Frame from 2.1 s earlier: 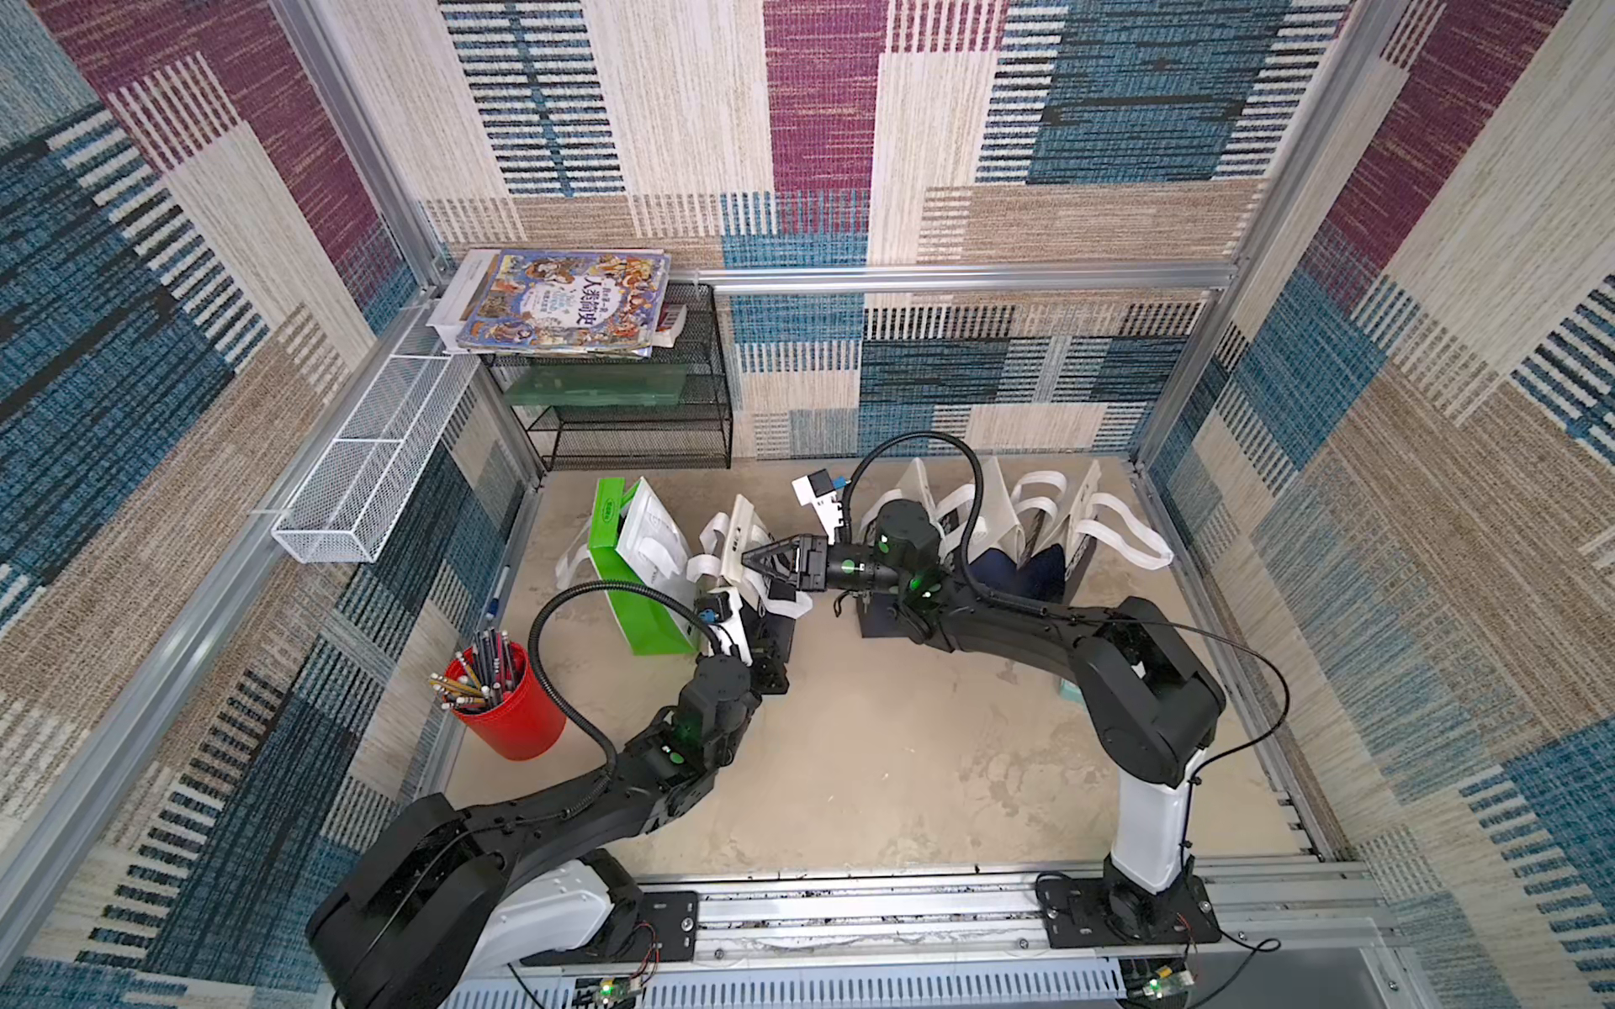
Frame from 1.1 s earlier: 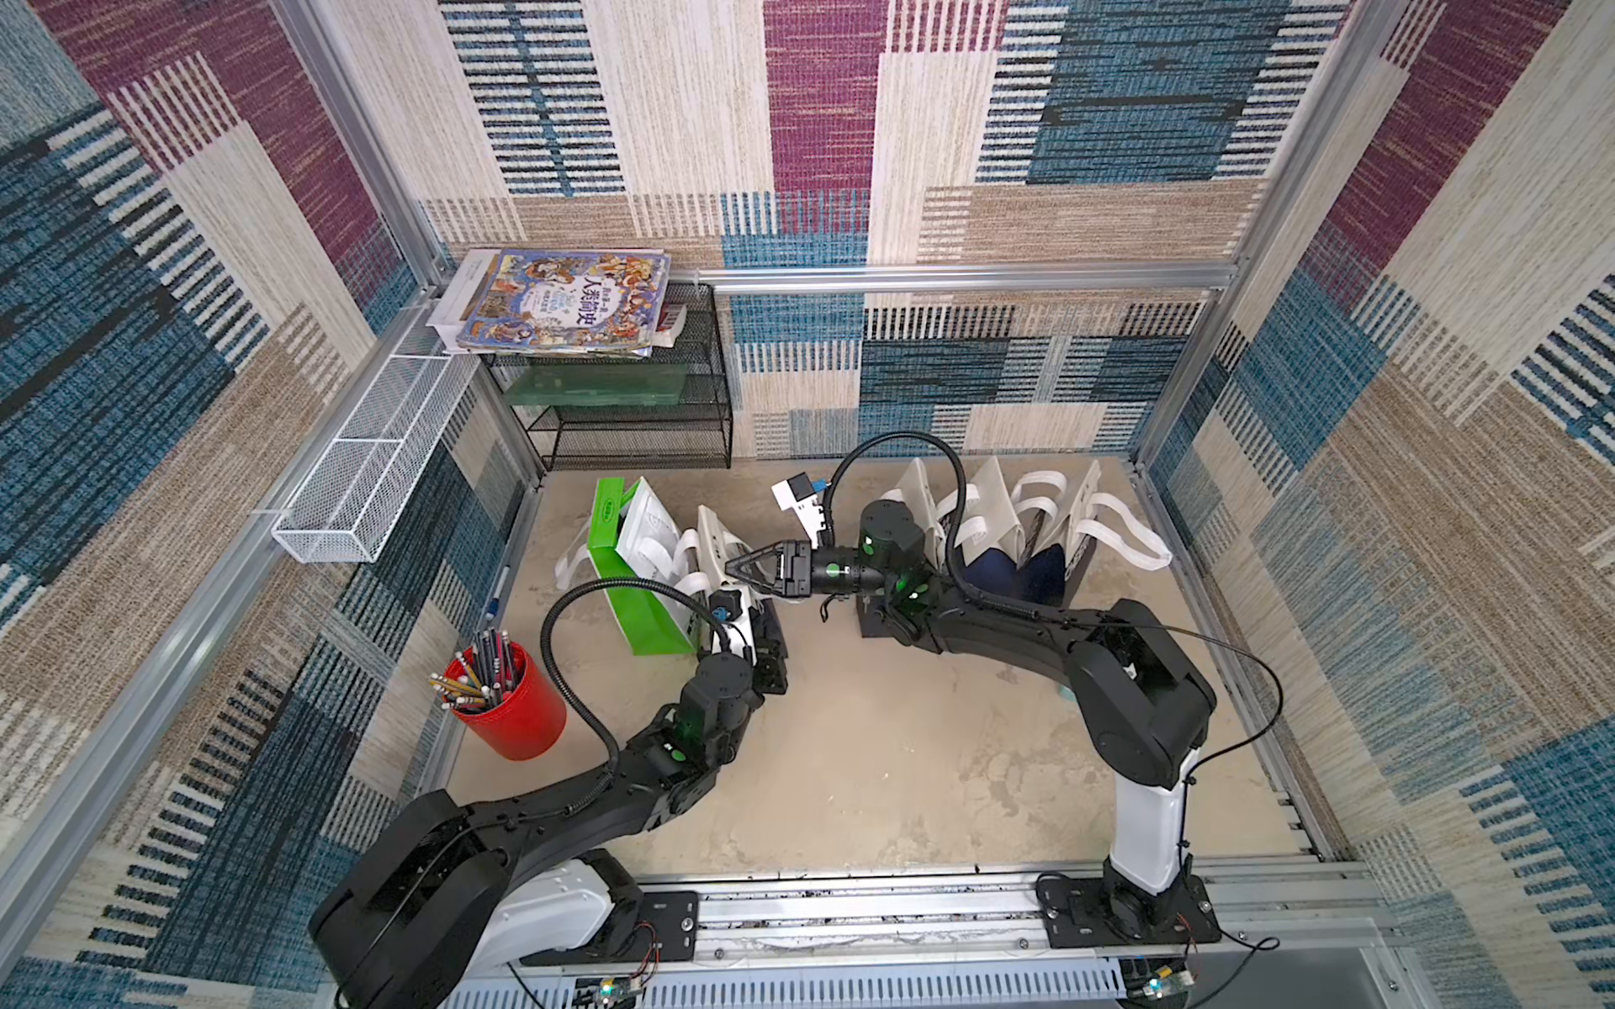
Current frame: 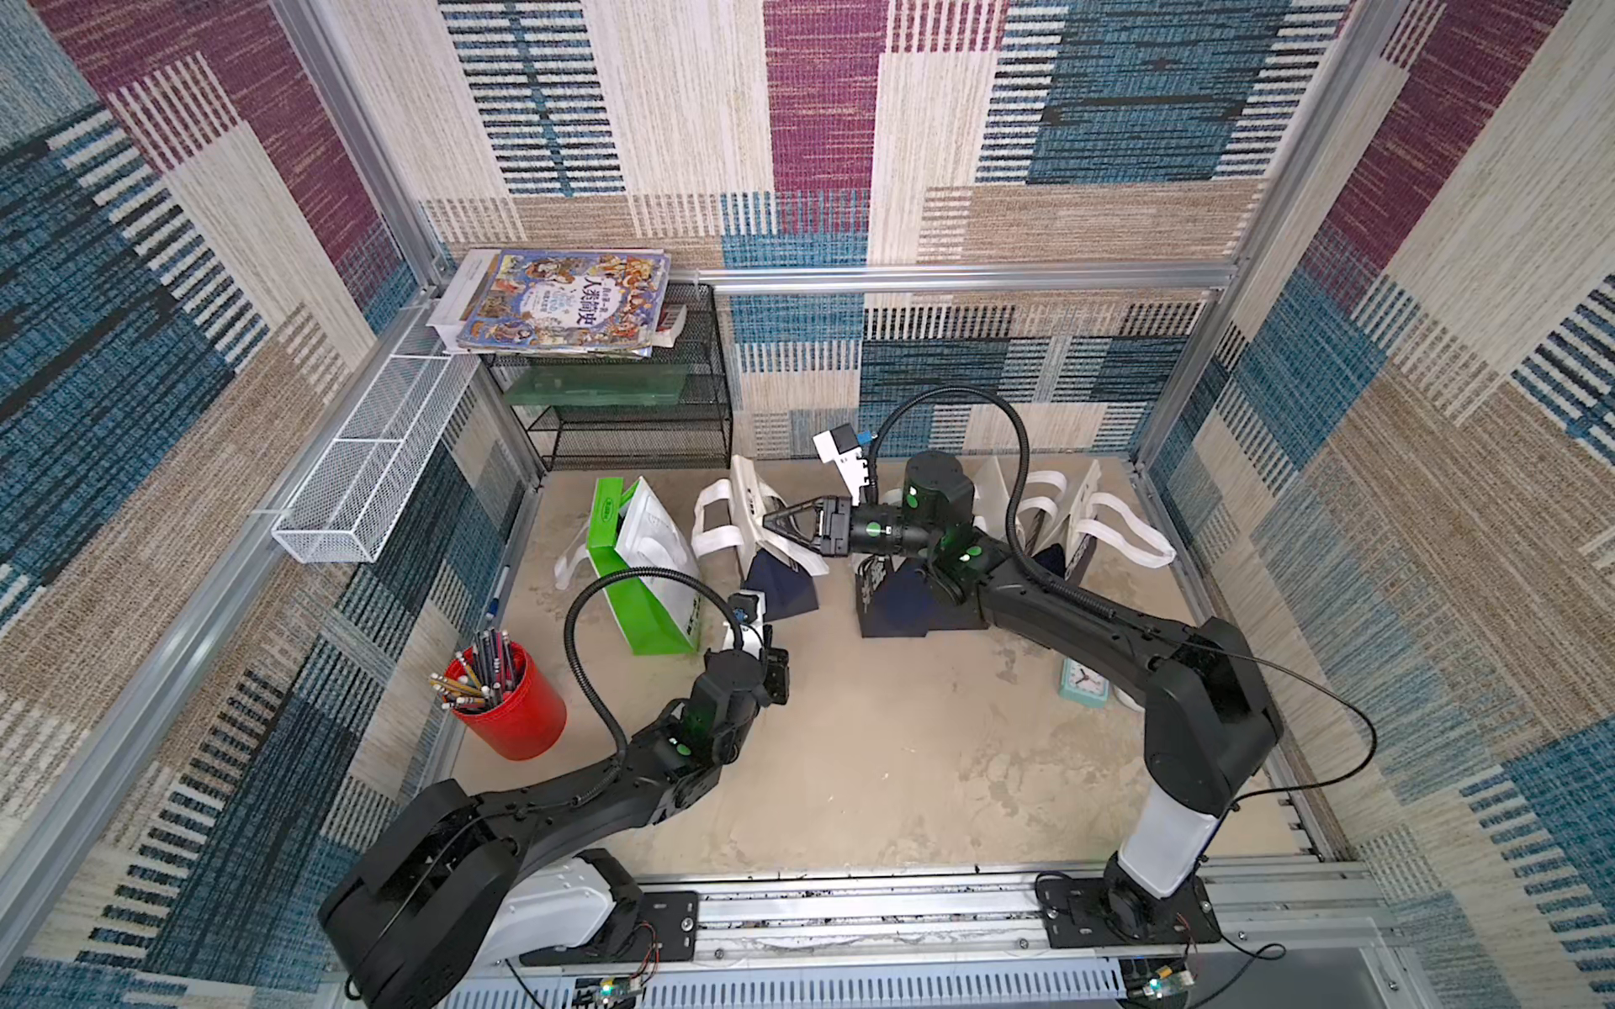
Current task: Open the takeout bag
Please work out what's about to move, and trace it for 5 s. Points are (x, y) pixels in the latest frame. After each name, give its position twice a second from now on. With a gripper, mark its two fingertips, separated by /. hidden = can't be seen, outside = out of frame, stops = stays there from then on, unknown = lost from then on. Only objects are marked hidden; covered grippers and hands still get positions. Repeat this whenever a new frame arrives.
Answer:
navy and cream takeout bag: (767, 545) (767, 557) (767, 570) (760, 578) (770, 590) (769, 582) (770, 581) (784, 604) stops
robot's left gripper: (769, 629)/(770, 629) (753, 634)/(779, 636) (739, 611)/(789, 617) (724, 600)/(768, 596) (710, 599)/(756, 592) (746, 588)/(747, 588) (738, 589)/(738, 589) (762, 609)/(762, 609) stops
robot's right gripper: (766, 520)/(766, 520) (762, 534)/(762, 534) (745, 547)/(746, 547) (734, 565)/(735, 565) (735, 562)/(735, 562) (733, 563)/(733, 563) (738, 560)/(756, 559) (791, 555)/(815, 537) (791, 616)/(824, 570) (788, 591)/(821, 551) (778, 600)/(808, 559)

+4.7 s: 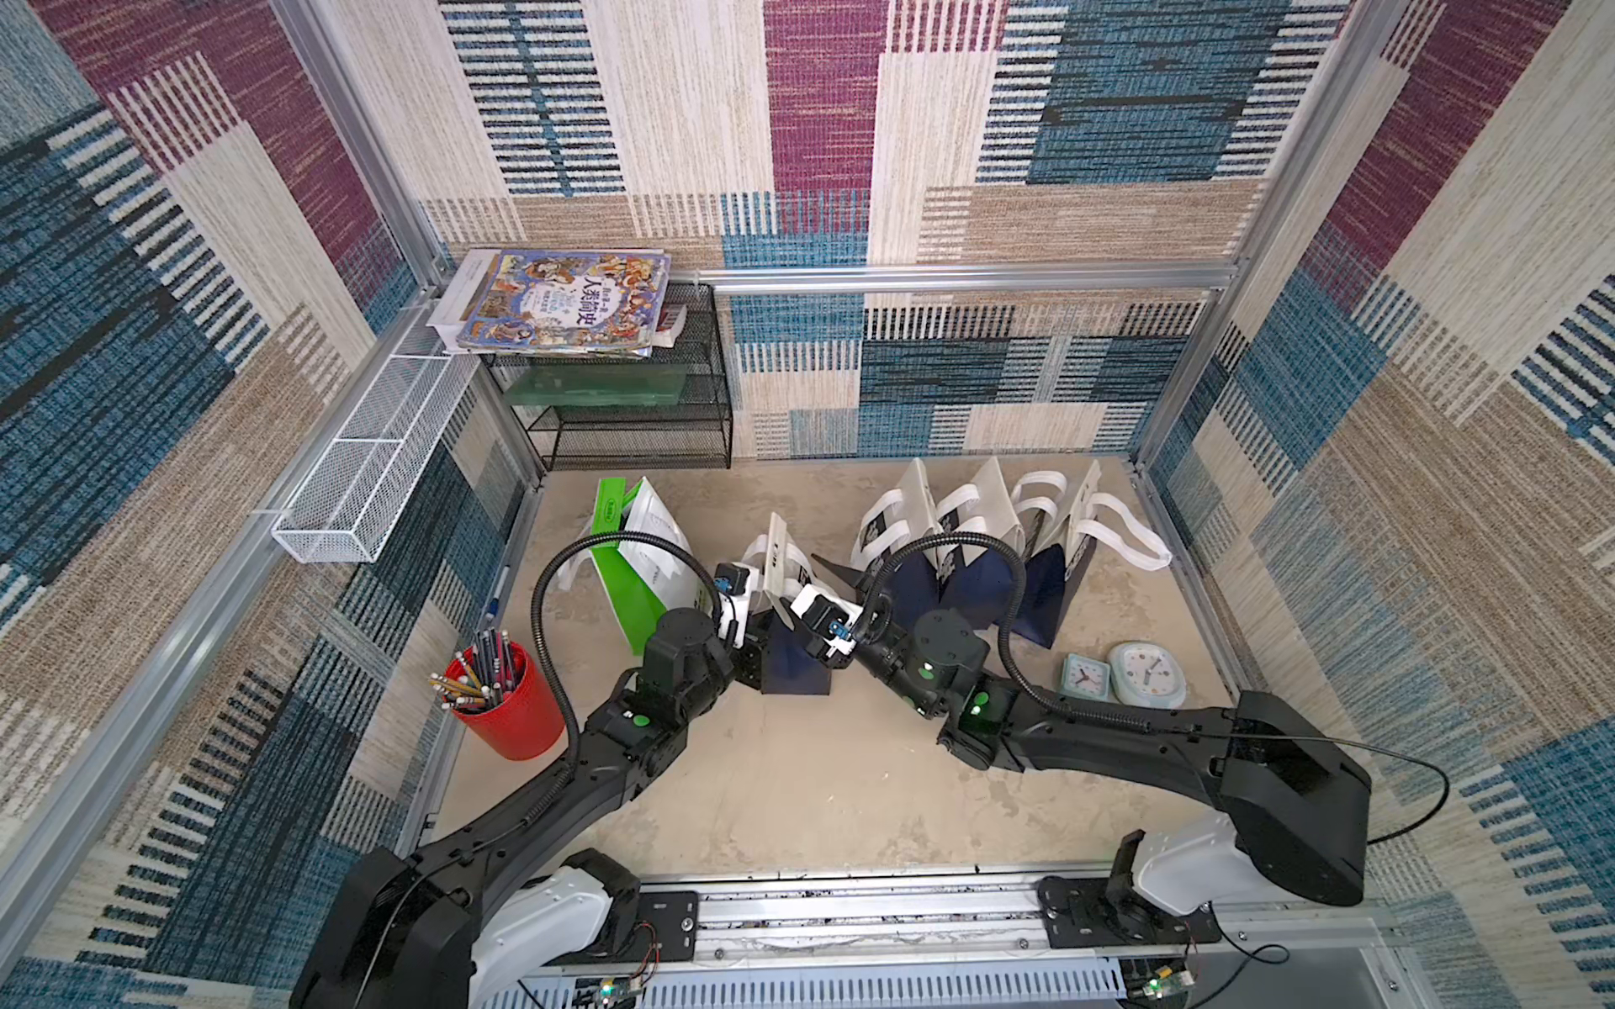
navy and cream takeout bag: (790, 608) (790, 610) (790, 614) (790, 615) (790, 614) (792, 613) (794, 611) (778, 601) (772, 594) (776, 578) (775, 571)
robot's left gripper: (771, 614)/(771, 614) (770, 614)/(771, 614) (769, 615)/(770, 616) (768, 618)/(768, 618) (768, 618)/(768, 618) (768, 615)/(768, 615) (733, 613)/(767, 628) (731, 624)/(775, 650) (744, 598)/(788, 610) (770, 588)/(771, 588) (763, 603)/(763, 603)
robot's right gripper: (783, 598)/(814, 557) (776, 601)/(804, 561) (773, 586)/(798, 554) (771, 572)/(782, 557) (769, 565)/(771, 563) (774, 552)/(774, 550) (776, 530)/(777, 528) (767, 517)/(768, 515) (769, 529)/(771, 527) (782, 529)/(784, 527) (789, 550)/(789, 548)

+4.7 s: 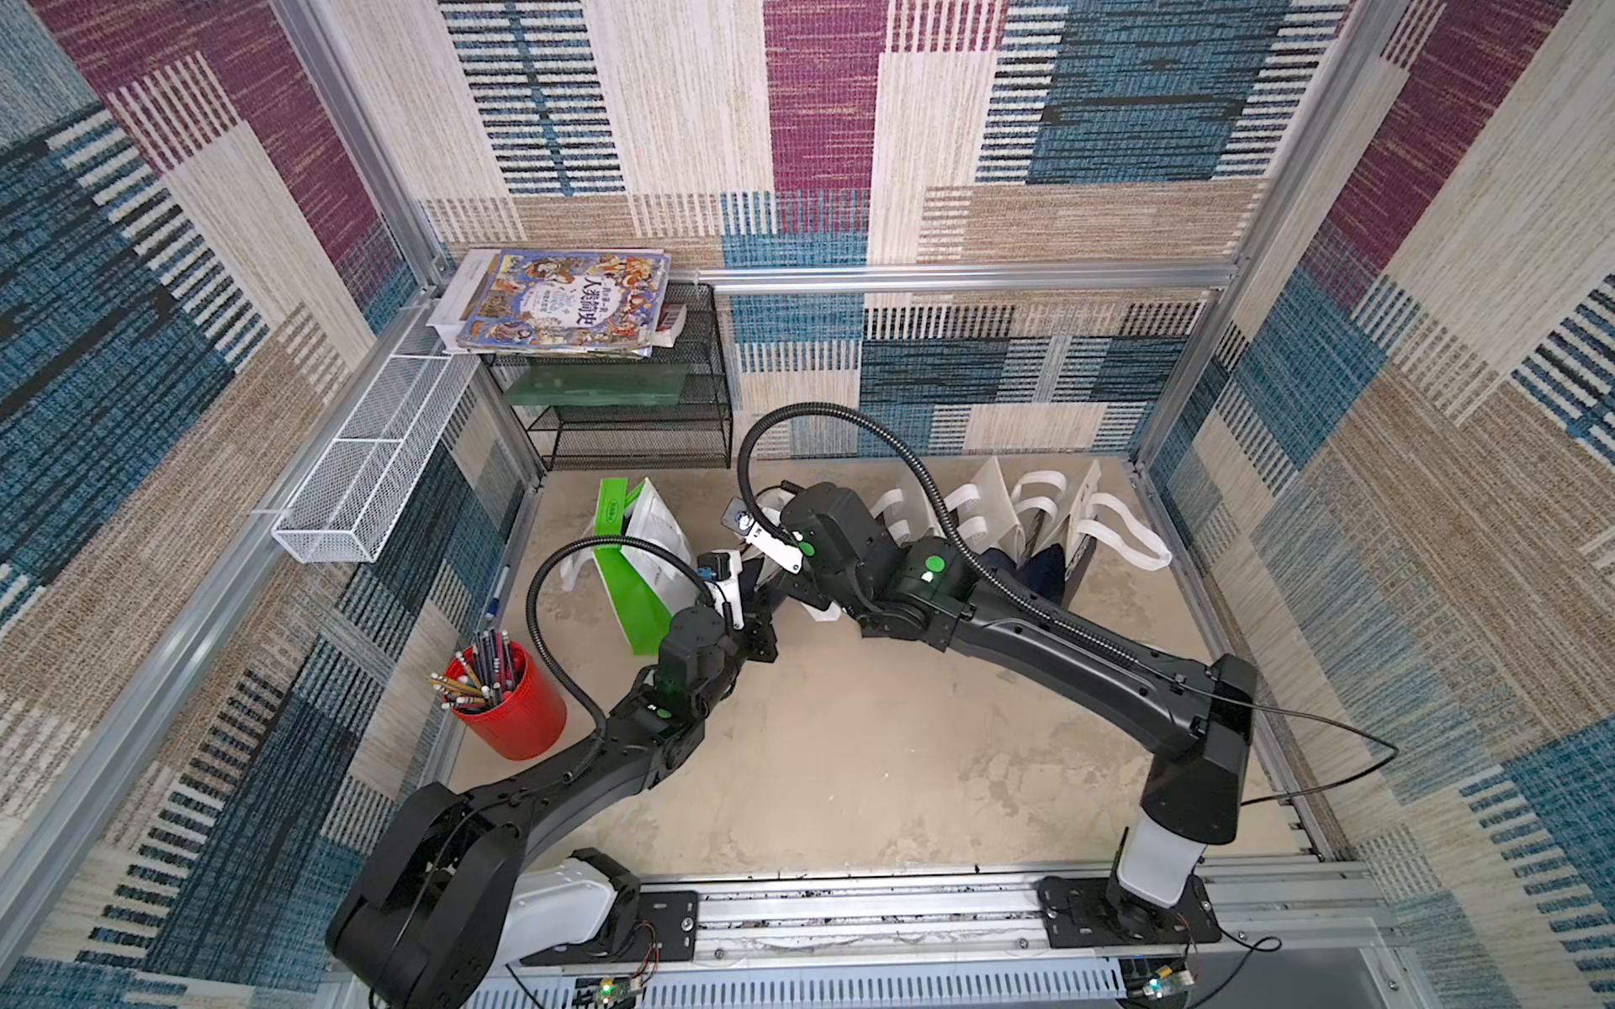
robot's right gripper: (789, 535)/(790, 533) (795, 534)/(796, 531) (818, 525)/(846, 491) (799, 555)/(829, 514) (763, 549)/(792, 507) (745, 553)/(771, 512) (744, 547)/(767, 510) (750, 532)/(769, 505) (756, 520)/(771, 501) (759, 504)/(761, 501) (786, 485)/(787, 483)

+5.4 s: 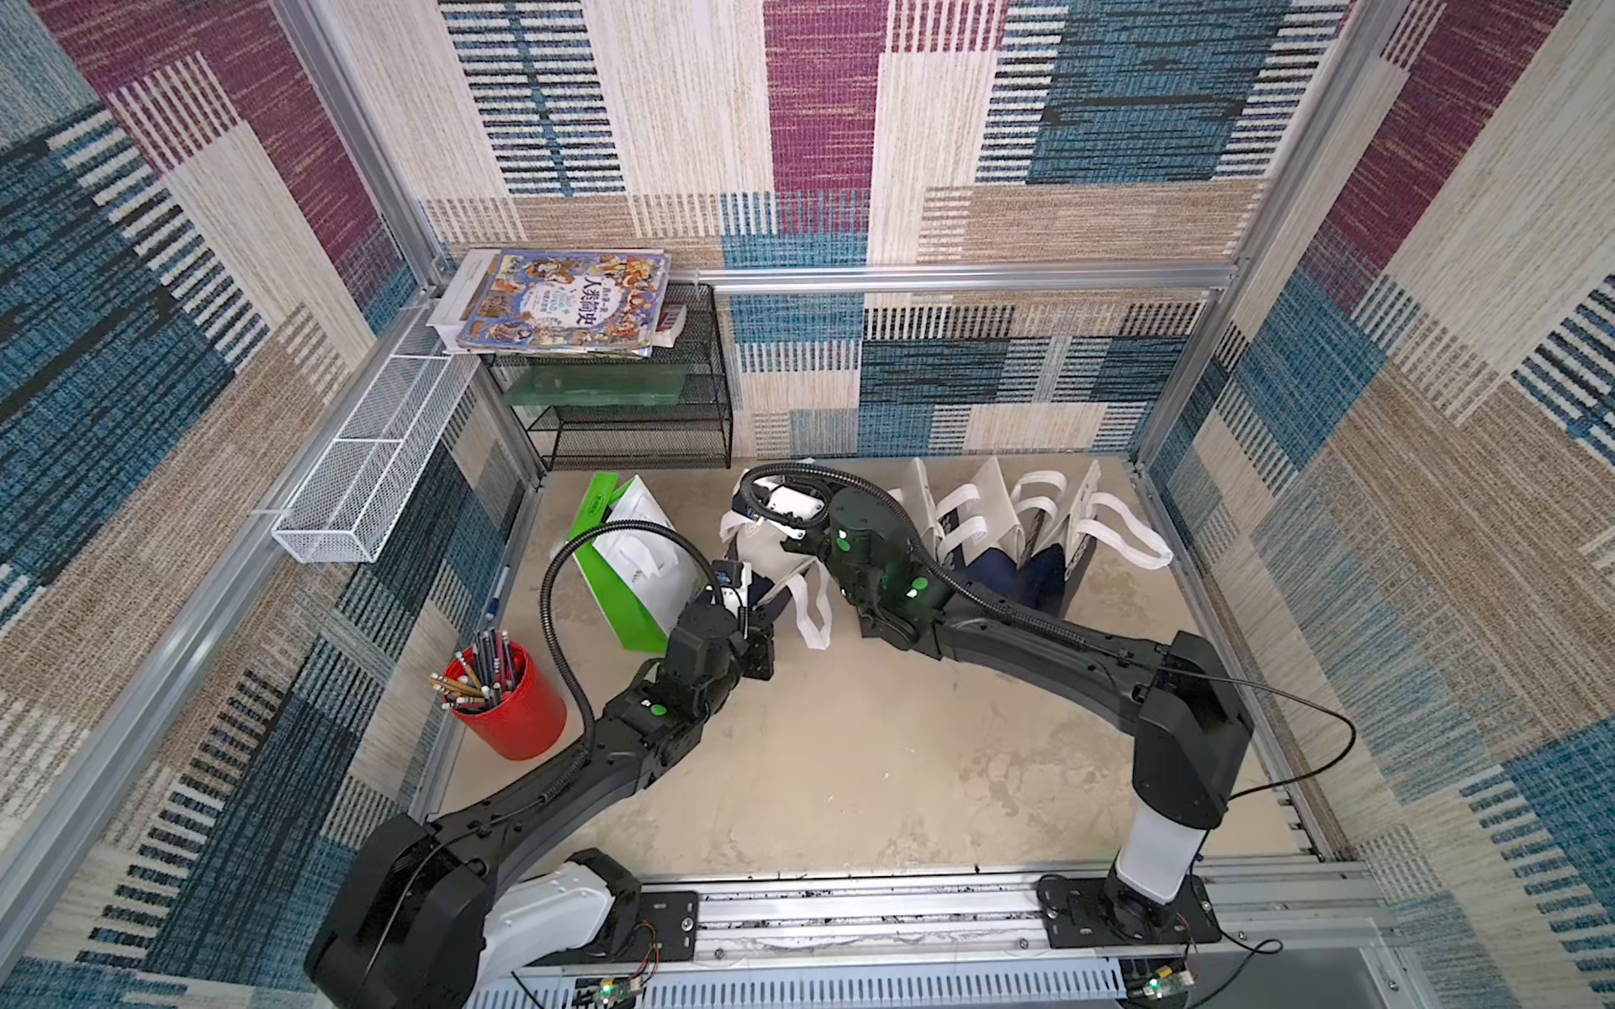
navy and cream takeout bag: (767, 570) (770, 552) (766, 529) (761, 523) stops
robot's left gripper: (762, 613)/(763, 613) (762, 604)/(762, 604) (767, 567)/(767, 567) (767, 570)/(781, 567) (751, 587)/(776, 582) (811, 628)/(834, 634) (908, 629)/(914, 633) (881, 576)/(887, 577) (852, 569)/(870, 572) (873, 593)/(894, 603) (873, 565)/(894, 570)
robot's right gripper: (793, 467)/(794, 465) (787, 473)/(832, 427) (874, 482)/(930, 448) (882, 489)/(938, 457) (885, 485)/(944, 454) (908, 470)/(971, 448) (929, 472)/(993, 453) (941, 486)/(1005, 466) (944, 498)/(1008, 477) (964, 490)/(1029, 474) (977, 492)/(1044, 477)

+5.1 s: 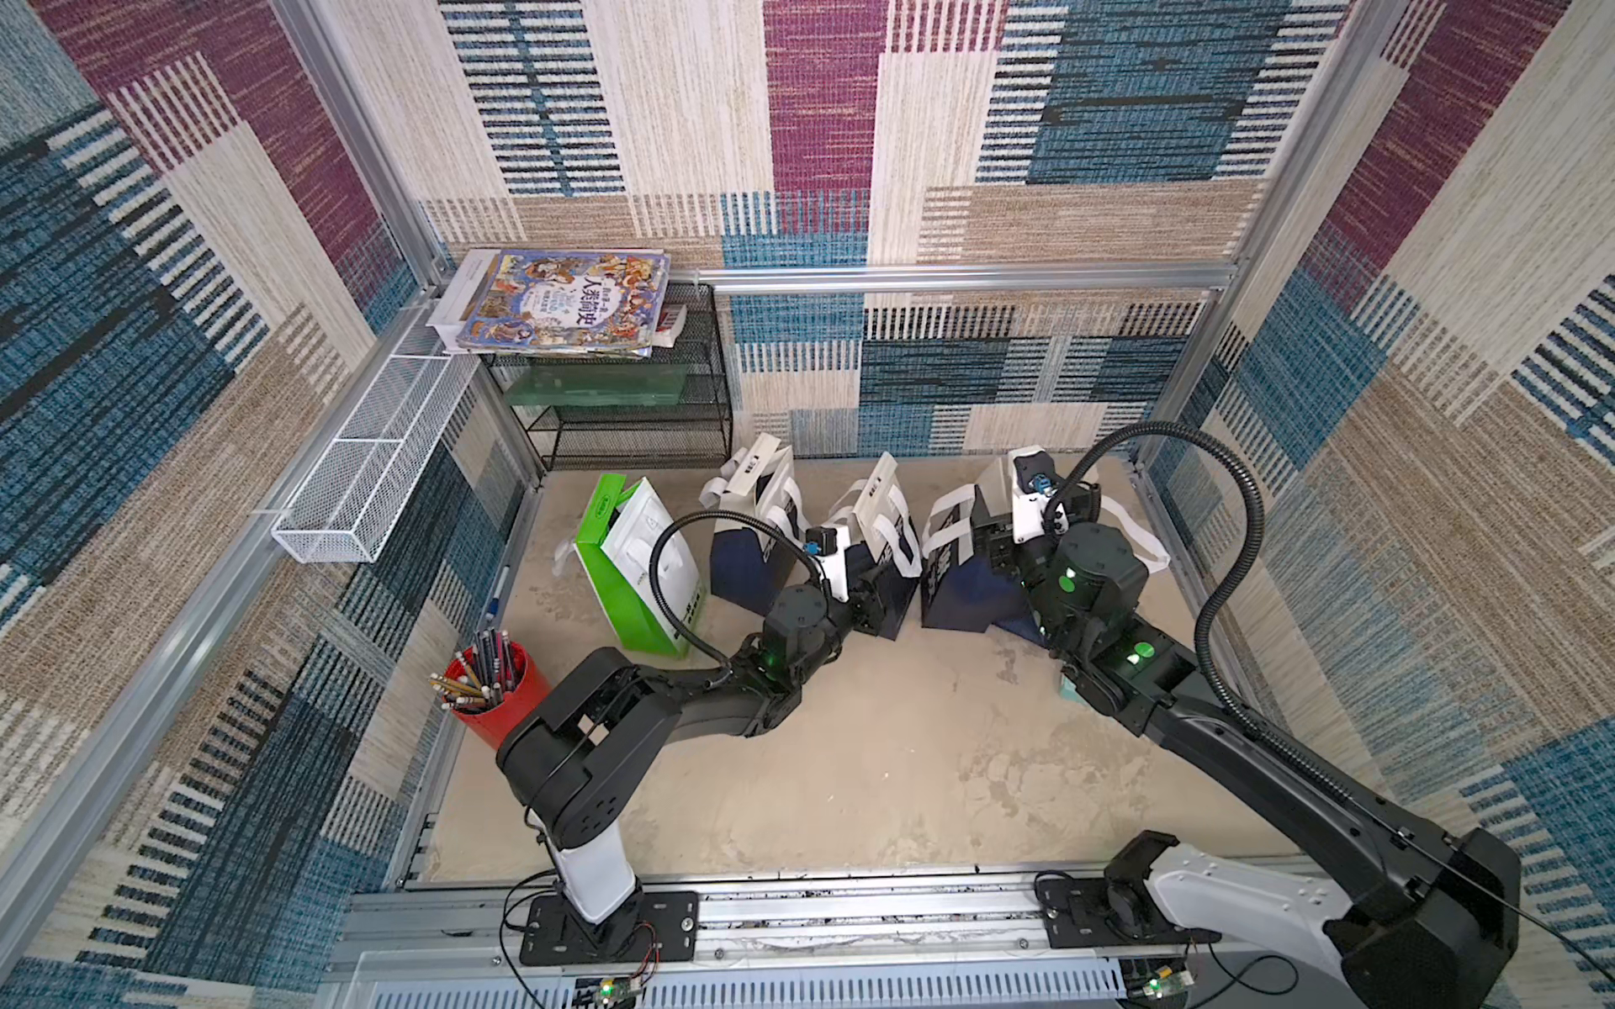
navy and cream takeout bag: (969, 552) (969, 555) (985, 561) (993, 563) (994, 563) stops
robot's right gripper: (977, 488)/(1044, 473) (982, 484)/(1047, 467) (915, 534)/(965, 498) (890, 522)/(935, 486) (889, 530)/(932, 494) (874, 529)/(914, 492) (876, 528)/(914, 492) (872, 522)/(909, 488) (868, 525)/(902, 492) (864, 517)/(897, 485) (862, 508)/(878, 490)

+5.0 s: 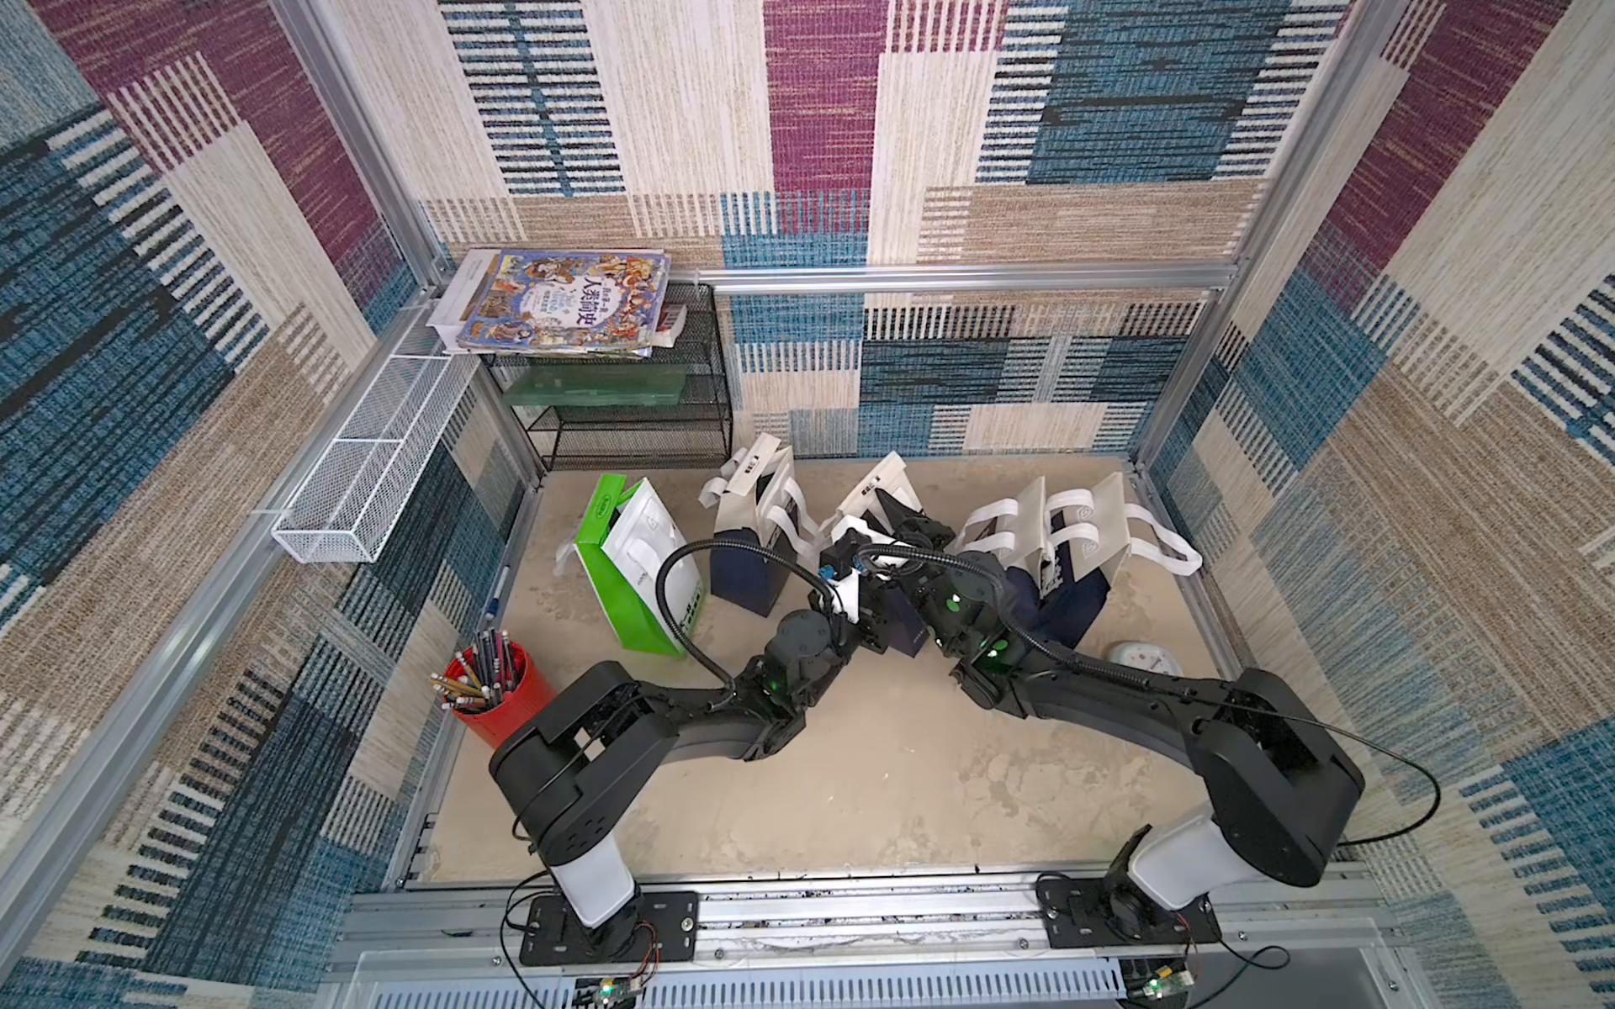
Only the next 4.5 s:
navy and cream takeout bag: (883, 555) (873, 560) (852, 560) (840, 559) (842, 548) (845, 529) (845, 528) (845, 527) (843, 537) (851, 539)
robot's left gripper: (888, 571)/(889, 571) (878, 583)/(879, 583) (860, 590)/(860, 590) (857, 589)/(858, 589) (853, 572)/(853, 572) (860, 553)/(861, 553) (861, 556)/(862, 556) (856, 559)/(857, 559) (849, 568)/(850, 568) (852, 576)/(852, 576)
robot's right gripper: (862, 508)/(878, 490) (865, 494)/(866, 493) (881, 482)/(882, 481) (874, 474)/(903, 429) (923, 458)/(978, 426) (947, 474)/(1004, 449) (947, 478)/(1004, 452) (945, 480)/(1002, 454) stops

